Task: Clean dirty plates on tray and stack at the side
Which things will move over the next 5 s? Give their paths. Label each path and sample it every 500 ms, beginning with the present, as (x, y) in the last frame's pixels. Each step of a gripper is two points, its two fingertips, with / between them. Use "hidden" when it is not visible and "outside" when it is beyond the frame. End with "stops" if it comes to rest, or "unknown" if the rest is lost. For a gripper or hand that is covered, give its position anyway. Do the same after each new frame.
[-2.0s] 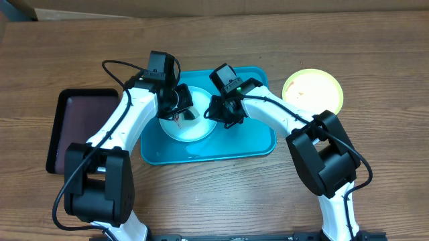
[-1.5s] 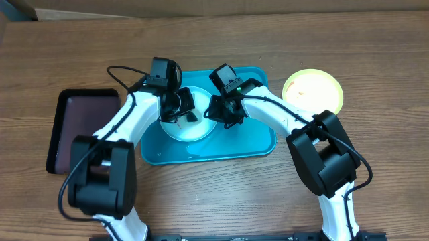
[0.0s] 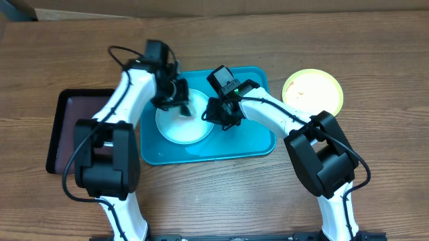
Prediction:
light blue plate: (185, 116) (184, 118) (184, 118) (184, 117) (184, 118) (182, 121) (185, 120) (188, 106) (191, 89) (194, 72) (200, 81)
green sponge: (186, 110) (169, 116) (154, 120) (170, 102) (182, 116) (158, 123) hidden hidden hidden (86, 141) (86, 141)
robot's left gripper: (186, 102)/(186, 102) (182, 113)/(182, 113) (145, 111)/(146, 111) (182, 92)/(183, 92) (183, 112)/(183, 112) (149, 119)/(149, 119) (114, 94)/(114, 94) (67, 127)/(67, 127) (77, 139)/(77, 138) stops
robot's right gripper: (215, 119)/(215, 119) (215, 119)/(215, 119) (214, 121)/(214, 121) (215, 120)/(215, 120) (215, 120)/(215, 120) (211, 122)/(211, 122) (216, 119)/(216, 119) (216, 98)/(216, 98) (209, 78)/(209, 78) (213, 70)/(213, 70) (217, 84)/(217, 84)

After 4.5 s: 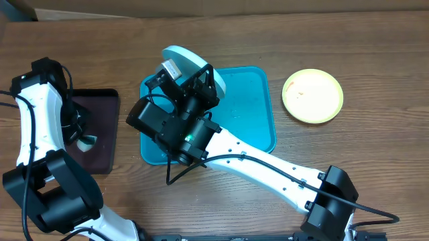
light blue plate: (194, 72) (200, 81) (249, 71) (313, 83) (313, 96) stops
green sponge: (86, 141) (86, 141) (87, 141) (88, 141) (88, 141) (86, 133) (95, 117) (96, 121) (86, 131) (87, 136) (89, 138)
robot's left gripper: (78, 139)/(78, 139) (78, 139)/(79, 139) (80, 138)/(80, 138) (80, 138)/(80, 138) (80, 138)/(80, 137) (78, 129)/(79, 129) (87, 107)/(88, 105) (91, 128)/(96, 122) (71, 126)/(93, 102) (82, 126)/(86, 123) (86, 138)/(86, 138)
robot's right gripper: (213, 70)/(213, 70) (217, 84)/(217, 84) (295, 75)/(295, 75) (340, 100)/(340, 100) (322, 99)/(332, 107) (251, 95)/(272, 104) (191, 117)/(220, 114) stops

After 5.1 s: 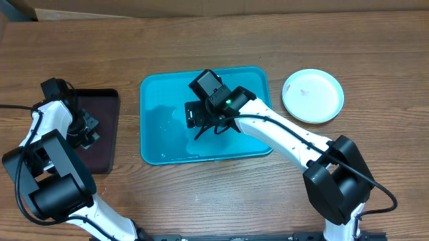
robot's left gripper: (86, 138)/(86, 138) (75, 126)/(75, 126) (82, 133)/(82, 133) (80, 137)/(80, 137) (83, 149)/(88, 145) (78, 136)/(78, 135) (78, 128)/(101, 103) (87, 102)/(121, 82) (131, 109)/(168, 100) (133, 119)/(170, 108) (139, 119)/(174, 109)
robot's right gripper: (191, 116)/(220, 113) (191, 116)/(221, 113) (191, 117)/(221, 113) (192, 117)/(222, 113) (192, 117)/(222, 113) (192, 117)/(223, 112) (208, 111)/(243, 107) (229, 120)/(267, 118) (274, 122)/(319, 122) (279, 123)/(325, 123) (282, 127)/(328, 127)

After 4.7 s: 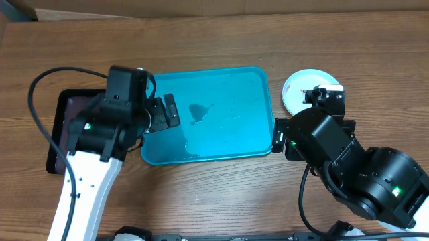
robot's left gripper: (135, 118)/(172, 108) (141, 120)/(176, 110) (145, 123)/(179, 115) (146, 124)/(180, 115) (146, 124)/(180, 116) (146, 124)/(180, 116) (146, 124)/(180, 116) (146, 124)/(180, 116) (146, 124)/(180, 116) (141, 132)/(175, 125) (136, 143)/(168, 138)
robot's right gripper: (279, 123)/(325, 123) (283, 128)/(329, 128) (336, 96)/(376, 116) (347, 126)/(374, 143) (320, 130)/(347, 131) (313, 135)/(345, 134) (314, 136)/(350, 134) stops

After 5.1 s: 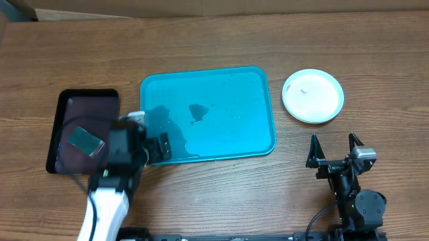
robot's left gripper: (133, 143)/(165, 138) (123, 148)/(155, 144) (120, 147)/(153, 143) (114, 143)/(149, 140) stops

